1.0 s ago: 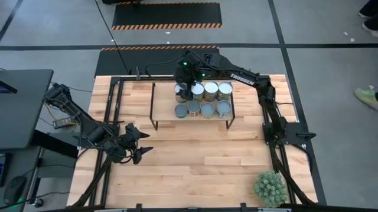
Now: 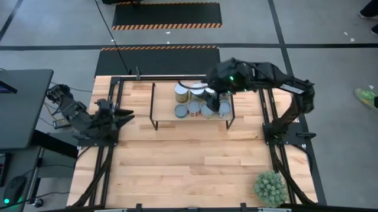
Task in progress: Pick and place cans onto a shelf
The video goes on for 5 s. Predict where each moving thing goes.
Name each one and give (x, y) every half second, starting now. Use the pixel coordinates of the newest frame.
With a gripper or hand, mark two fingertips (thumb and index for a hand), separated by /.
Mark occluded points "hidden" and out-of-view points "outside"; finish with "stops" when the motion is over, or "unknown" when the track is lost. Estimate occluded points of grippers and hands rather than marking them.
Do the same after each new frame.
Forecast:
robot's left gripper: (134, 112)/(136, 116) (136, 113)/(136, 113) (130, 103)/(130, 103) (131, 101)/(131, 101) (134, 100)/(134, 100) (142, 109)/(142, 109) stops
robot's right gripper: (197, 96)/(201, 82) (210, 105)/(212, 94) (236, 103)/(236, 94) (247, 100)/(245, 93) (254, 97)/(251, 92) (252, 100)/(248, 95) (247, 104)/(242, 99) (241, 117)/(237, 113) (237, 120)/(237, 120) (237, 117)/(237, 117) (237, 117)/(237, 117)

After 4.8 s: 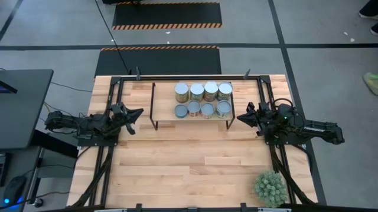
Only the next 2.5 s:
human hand: outside outside outside (1, 199)/(6, 188) (2, 195)/(14, 179) (1, 194)/(12, 180)

